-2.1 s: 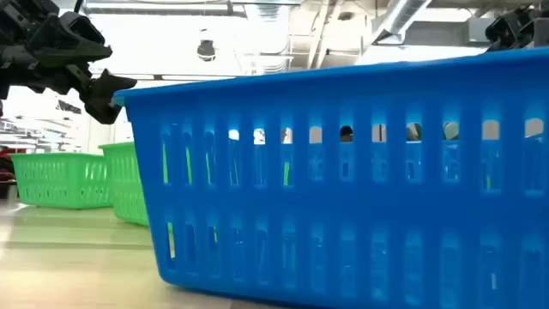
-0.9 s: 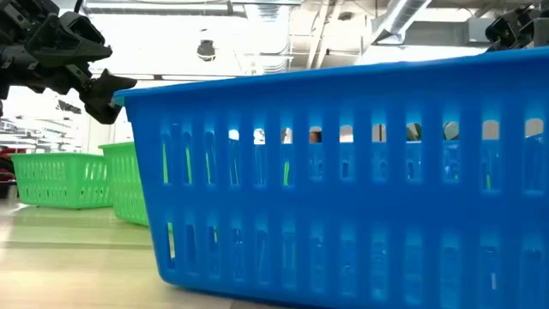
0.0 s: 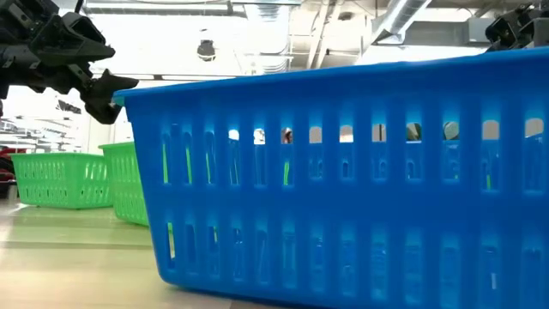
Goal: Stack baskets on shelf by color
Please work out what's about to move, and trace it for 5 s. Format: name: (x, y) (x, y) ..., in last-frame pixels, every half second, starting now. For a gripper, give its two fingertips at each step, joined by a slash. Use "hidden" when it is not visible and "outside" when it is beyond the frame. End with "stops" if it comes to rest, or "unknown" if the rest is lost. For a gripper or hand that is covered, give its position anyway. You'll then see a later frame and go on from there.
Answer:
robot's left gripper: (137, 83)/(116, 57) (146, 99)/(143, 68) (152, 109)/(154, 82) (152, 109)/(156, 83) (157, 69)/(154, 40) (144, 8)/outside outside outside (170, 0)/outside (179, 21)/outside (190, 21)/outside
robot's right gripper: (432, 78)/(428, 82) (432, 79)/(428, 82) (433, 74)/(429, 80) (431, 64)/(429, 75) (429, 48)/(427, 60) outside (406, 10)/(411, 32) (434, 81)/(449, 90) (469, 127)/(485, 129) (474, 149)/(488, 145) (474, 147)/(488, 144)

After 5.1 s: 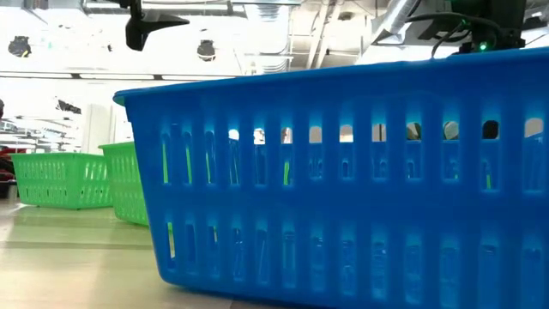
small green basket: hidden hidden hidden hidden hidden (354, 100) (287, 95) hidden hidden hidden hidden
robot's left gripper: (190, 22)/outside (190, 24)/outside (190, 24)/outside (189, 26)/outside (189, 28)/outside (189, 28)/outside (188, 31)/outside (187, 33)/(194, 2) (187, 35)/(193, 3) (186, 38)/(193, 7) (184, 42)/(192, 12)
robot's right gripper: (473, 147)/(487, 144) (462, 148)/(476, 145) (469, 168)/(480, 165) (476, 186)/(486, 184) (470, 163)/(470, 163) (372, 78)/(373, 79) (303, 96)/(305, 97) (278, 138)/(280, 139) (267, 146)/(273, 149) (262, 112)/(277, 122) (297, 140)/(309, 142)

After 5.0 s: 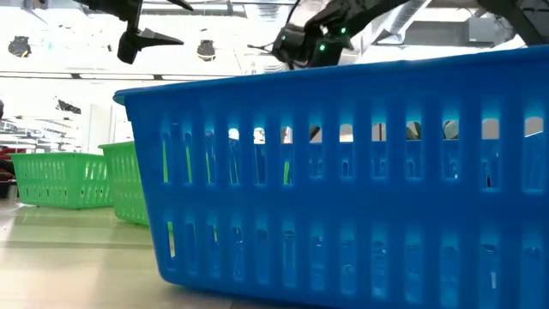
robot's left gripper: (184, 42)/(192, 12) (184, 42)/(192, 12) (154, 75)/(173, 57) (152, 109)/(163, 105) (180, 112)/(181, 111) (191, 117)/(191, 116) (192, 117)/(192, 117) (192, 117)/(192, 117) (165, 118)/(165, 118) (117, 128)/(123, 124) (98, 139)/(118, 130)
robot's right gripper: (296, 143)/(307, 145) (266, 146)/(275, 150) (256, 124)/(264, 129) (276, 137)/(285, 141) (282, 140)/(291, 142) (281, 143)/(289, 146) (269, 156)/(278, 159) (261, 148)/(270, 152) (281, 94)/(288, 99) (296, 77)/(310, 87) (316, 81)/(333, 89)

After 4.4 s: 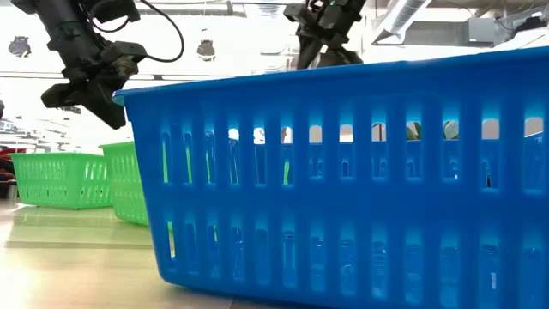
small green basket: (69, 180) (69, 180) (69, 180) (73, 178) (82, 173) (89, 162) (91, 137) (114, 88) (163, 50) (205, 25) (213, 20)
robot's left gripper: (119, 127)/(123, 125) (96, 138)/(115, 129) (94, 151)/(112, 146) (71, 180)/(91, 176) (83, 177)/(84, 177) (95, 161)/(95, 161) (97, 146)/(97, 146) (107, 103)/(107, 103) (175, 38)/(175, 38) (190, 26)/(190, 26) (194, 19)/(194, 19)
robot's right gripper: (296, 78)/(309, 86) (313, 79)/(331, 87) (327, 80)/(344, 87) (336, 78)/(352, 85) (335, 78)/(353, 85) (318, 76)/(335, 84) (307, 71)/(325, 81) (300, 33)/(317, 50) outside/(296, 7) outside/(260, 9) outside/(260, 6)

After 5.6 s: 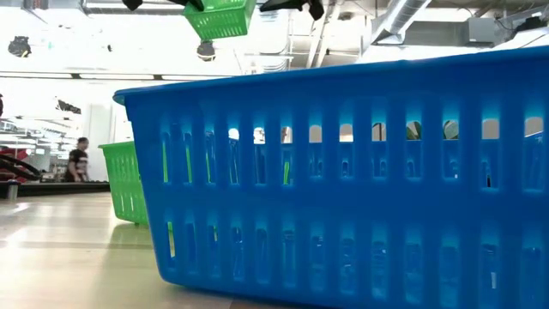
small green basket: (220, 15) (224, 17) (231, 20) (241, 26) (246, 46) (240, 79) (237, 105) (237, 121) (237, 125) hidden hidden
robot's left gripper: (201, 10)/(201, 10) (205, 11)/(205, 11) (212, 7)/(212, 7) (213, 6)/(215, 4) (202, 3)/outside outside outside outside outside outside (167, 11)/outside
robot's right gripper: outside/(262, 11) (250, 4)/(266, 20) (256, 12)/(265, 21) (263, 21)/(263, 21) (273, 49)/(273, 50) (265, 84)/(265, 84) (256, 111)/(256, 111) (254, 123)/(256, 124) (252, 122)/(257, 127) (254, 122)/(263, 130) (285, 91)/(295, 99)

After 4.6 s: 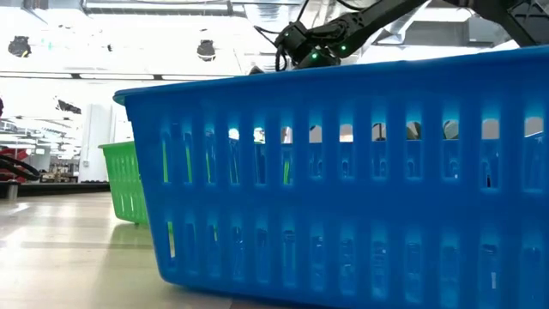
small green basket: (190, 185) (190, 185) (190, 185) (190, 185) (190, 185) (190, 185) (190, 185) (190, 185) (188, 183) (186, 152) (224, 53)
blue slotted basket: (347, 180) (347, 180) (347, 180) (347, 180) (347, 180) (347, 180) (347, 180) (347, 180) (360, 181) (423, 185) (468, 192)
robot's left gripper: outside (166, 14)/outside (164, 17)/outside (160, 19)/outside (158, 21)/(170, 0) (154, 29)/(167, 10) (154, 28)/(166, 8) stops
robot's right gripper: (254, 119)/(263, 128) (307, 89)/(317, 97) (374, 63)/(391, 76) (319, 56)/(344, 78) (305, 94)/(337, 113) (295, 86)/(336, 103) (285, 83)/(326, 104) (267, 118)/(315, 142) (265, 168)/(313, 187) (253, 173)/(256, 175) (257, 64)/(257, 65)

